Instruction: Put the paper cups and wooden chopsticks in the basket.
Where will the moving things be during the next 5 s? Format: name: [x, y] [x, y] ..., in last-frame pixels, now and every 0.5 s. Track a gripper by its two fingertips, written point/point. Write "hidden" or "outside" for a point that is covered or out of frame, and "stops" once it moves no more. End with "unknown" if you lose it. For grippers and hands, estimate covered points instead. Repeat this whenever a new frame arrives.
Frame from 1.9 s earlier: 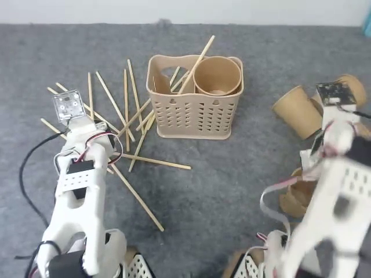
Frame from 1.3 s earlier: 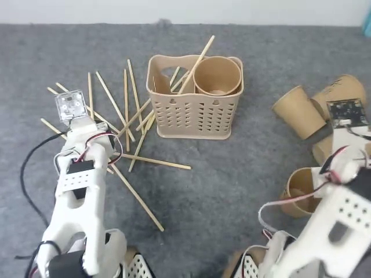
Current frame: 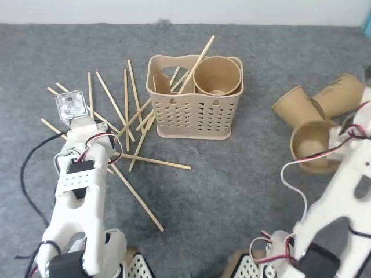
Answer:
brown paper cup: [315, 147] [265, 96] [226, 65] [223, 70] [220, 76] [217, 78] stops
left gripper: [89, 134]/[94, 133] [88, 133]/[93, 132] [85, 132]/[90, 131] [85, 132]/[90, 131] [85, 132]/[90, 131] [83, 133]/[88, 132] [78, 133]/[84, 132] [71, 125]/[79, 122] [67, 112]/[77, 107] [77, 93]/[91, 87] [86, 91]/[97, 87]
right gripper: [332, 151]/[339, 152] [285, 101]/[292, 101] [247, 72]/[254, 71] [242, 75]/[249, 74] [259, 83]/[272, 83] [284, 113]/[298, 115] [300, 152]/[311, 155] [293, 164]/[302, 166] [288, 174]/[295, 175] stops

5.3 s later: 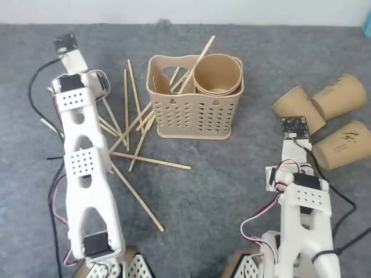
wooden chopstick: [108, 109] hidden hidden hidden hidden [57, 91] [82, 72] [124, 40] [141, 44] [171, 62] [188, 73]
wooden chopstick: [140, 158] [140, 161] [139, 164] stops
left gripper: [93, 89]/[99, 87] [59, 82]/[64, 80] [24, 75]/[29, 72] [7, 68]/[12, 65] [19, 61]/[24, 58] [30, 53]/[35, 51] [62, 35]/[68, 34] [108, 10]/[116, 9] [128, 10]/[135, 10] [134, 20]/[143, 20] [124, 51]/[131, 51]

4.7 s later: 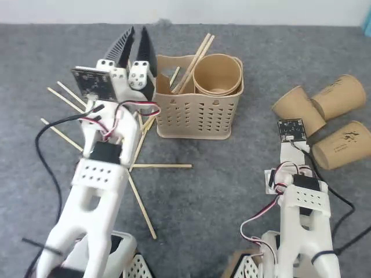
brown paper cup: [344, 145] [344, 145] [344, 145] [344, 145] [344, 145] [342, 146] [333, 147] [319, 148] [304, 151] [298, 154] [299, 153]
left gripper: [133, 25]/[144, 26] [118, 67]/[123, 67] [97, 113]/[103, 113] [102, 138]/[108, 137] [105, 143]/[110, 142] stops
right gripper: [285, 174]/[292, 175] [285, 174]/[292, 175] [287, 175]/[294, 176] [303, 174]/[310, 176] [337, 164]/[342, 167] [369, 149]/[370, 153] [363, 142]/[368, 146] [343, 135]/[350, 139] [316, 132]/[323, 135] [307, 128]/[316, 131] [311, 149]/[326, 153]

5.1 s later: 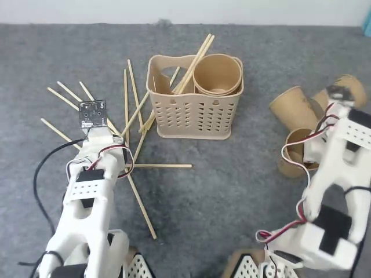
brown paper cup: [299, 153] [302, 159] [291, 130] [280, 100] [259, 78] [227, 76] [231, 72] [226, 72] [217, 69] [217, 75] [217, 75]
right gripper: [312, 153]/[327, 158] [318, 157]/[324, 159] [308, 130]/[314, 132] [298, 104]/[305, 105] [279, 83]/[286, 84] [248, 81]/[255, 81] [251, 78]/[258, 77] [252, 79]/[264, 78] [274, 82]/[290, 82] [308, 93]/[320, 95] [312, 94]/[320, 96]

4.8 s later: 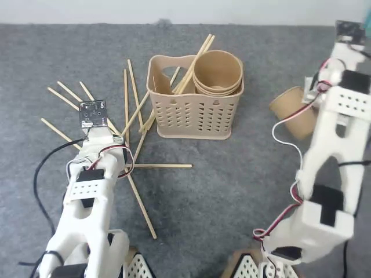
brown paper cup: [295, 112] [299, 115] [307, 122] [337, 152] [370, 185] hidden hidden hidden hidden hidden hidden
right gripper: [317, 94]/[325, 96] [306, 93]/[313, 95] [300, 99]/[307, 100] [324, 130]/[330, 133] [369, 161]/[370, 166] outside outside outside outside outside outside

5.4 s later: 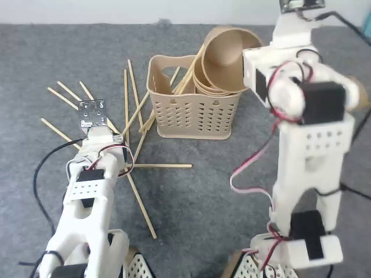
brown paper cup: [232, 60] [226, 67] [218, 72] stops
wooden chopstick: [77, 146] [77, 146] [77, 146] [77, 146] [77, 146] [77, 146] [77, 146] [77, 146] [71, 154] [65, 154] [66, 164]
left gripper: [105, 142]/[110, 141] [105, 142]/[110, 141] [105, 142]/[110, 141] [104, 142]/[110, 141] [101, 140]/[107, 139] [87, 140]/[95, 136] [57, 140]/[69, 131] [46, 138]/[59, 127] [48, 137]/[53, 134] [37, 132]/[42, 128] [35, 137]/[39, 133]
right gripper: [254, 69]/[261, 69] [250, 75]/[260, 74] [269, 83]/[286, 83] [318, 108]/[333, 112] [313, 145]/[323, 149] [309, 169]/[316, 172] [308, 172]/[315, 174] stops

